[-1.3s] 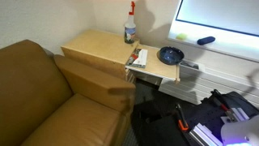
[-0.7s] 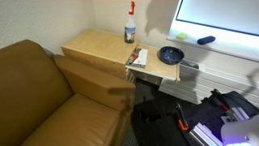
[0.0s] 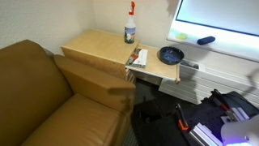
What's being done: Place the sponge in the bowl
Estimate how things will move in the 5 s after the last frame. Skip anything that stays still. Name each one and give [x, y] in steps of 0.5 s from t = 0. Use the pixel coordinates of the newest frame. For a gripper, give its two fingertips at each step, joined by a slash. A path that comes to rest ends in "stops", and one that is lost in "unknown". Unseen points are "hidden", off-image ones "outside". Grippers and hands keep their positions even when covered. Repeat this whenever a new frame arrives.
yellow sponge: [182, 36] [182, 36] [182, 36] [182, 36] [182, 36] [182, 36] [182, 36] [182, 36] [182, 36] [183, 35] [189, 30]
gripper: outside outside [229, 3]/outside [211, 26]/[199, 22] [203, 28]/[192, 24] [190, 34]/[181, 29] [185, 36]/[178, 31] [186, 40]/[179, 35] [184, 38]/[180, 36] [184, 37]/[183, 36] [192, 28]/[192, 27]

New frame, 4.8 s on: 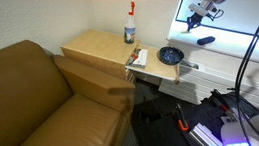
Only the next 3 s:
yellow sponge: [185, 32] [195, 28] [199, 35] [197, 39] [180, 51] [173, 53] [172, 57]
gripper: [188, 32]/[187, 32] [199, 27]/[198, 27] [205, 33]/[204, 33] [204, 36]/[203, 36] [185, 48]/[185, 48] [178, 51]/[177, 51] [181, 51]/[174, 51]

